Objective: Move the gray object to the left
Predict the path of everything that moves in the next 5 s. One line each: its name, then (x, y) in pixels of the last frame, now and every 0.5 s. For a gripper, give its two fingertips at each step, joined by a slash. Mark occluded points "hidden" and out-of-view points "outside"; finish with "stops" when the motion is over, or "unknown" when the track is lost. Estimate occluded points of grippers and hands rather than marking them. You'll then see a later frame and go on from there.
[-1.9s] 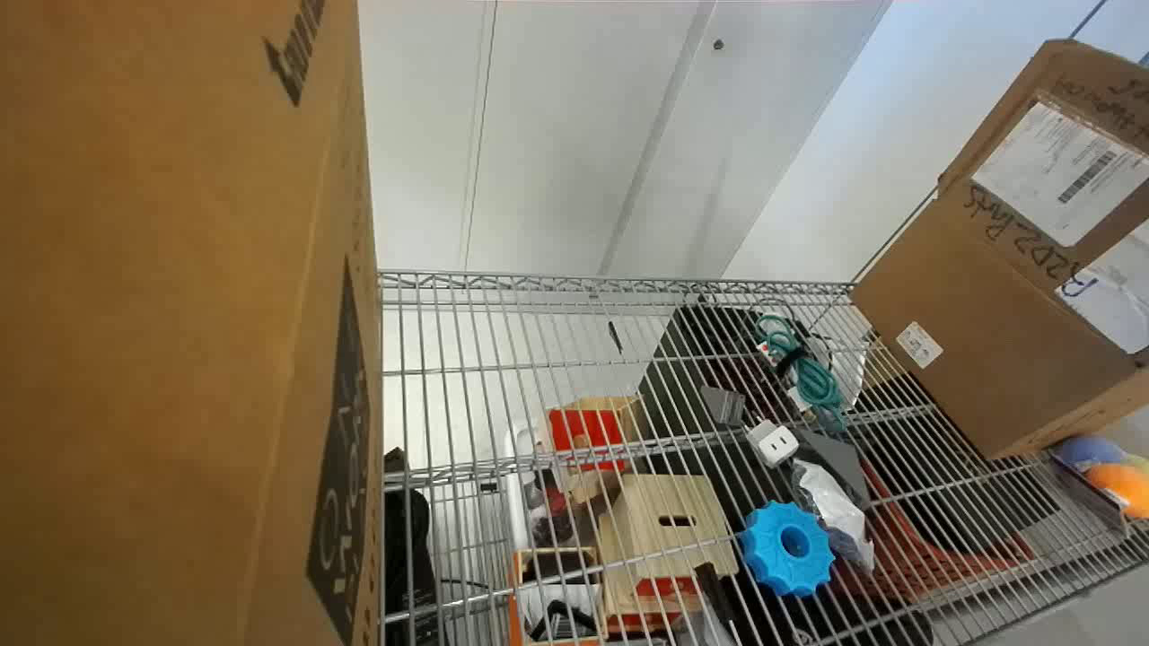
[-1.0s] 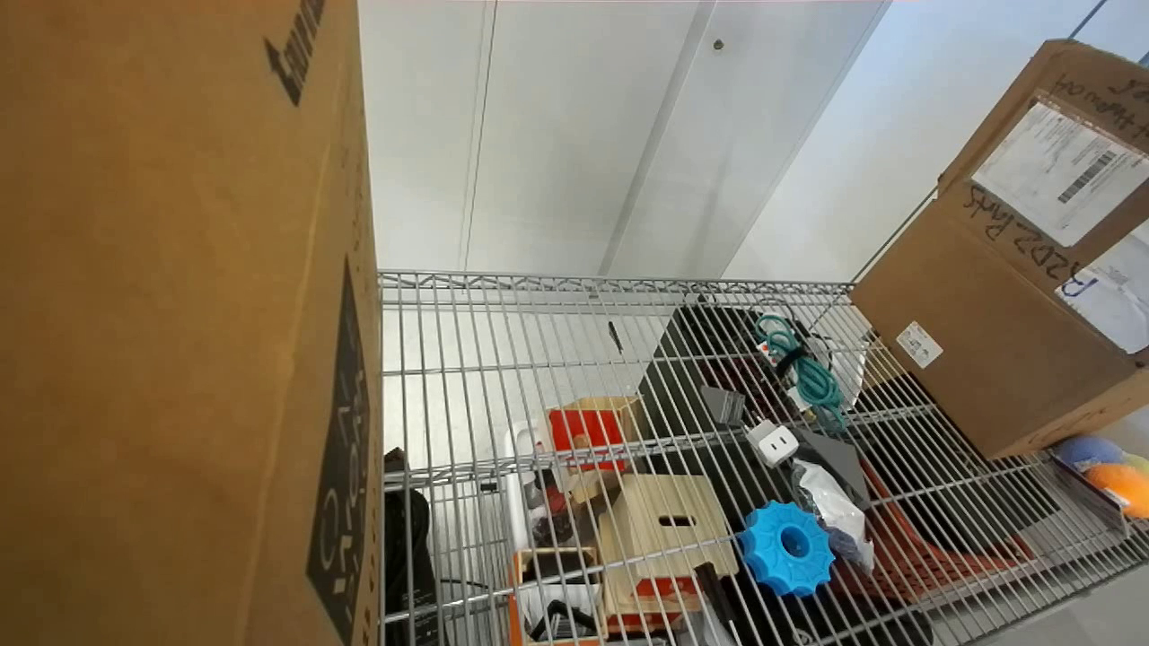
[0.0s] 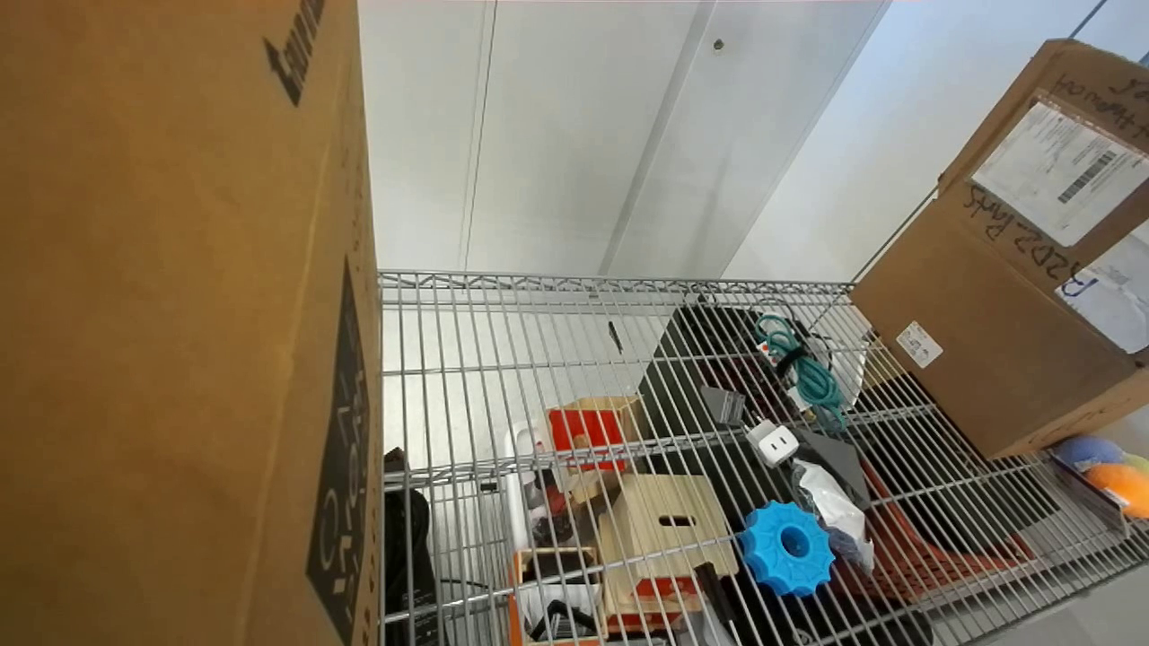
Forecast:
gripper: outside outside/(1118, 363) (1071, 371)/(1022, 371) (1016, 381)/(966, 388) (985, 387)/(938, 398) (981, 403)/(933, 415) (907, 407)/(860, 422) (866, 367)/(821, 381) (794, 337)/(749, 355) (761, 351)/(717, 372) (742, 370)/(700, 392)

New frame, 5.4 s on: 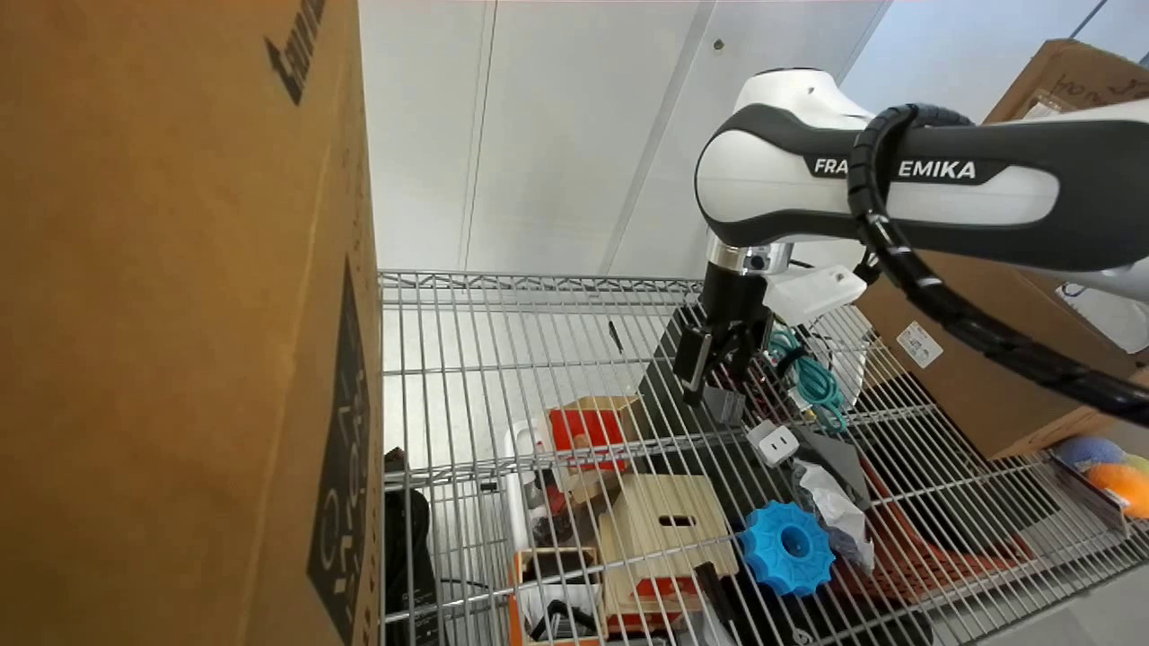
small gray plastic block: (724, 406) (724, 406) (722, 407) (721, 391) (684, 389) (637, 400) (606, 419) (598, 443) (591, 449) stops
gripper: (735, 381)/(693, 404) (732, 397)/(702, 414) (729, 397)/(707, 409) (730, 380)/(709, 391) (699, 370)/(679, 385) (629, 381)/(614, 405) (604, 400)/(598, 431) (585, 430)/(587, 461) (581, 420)/(589, 468) (580, 379)/(591, 440) (607, 328)/(612, 385)

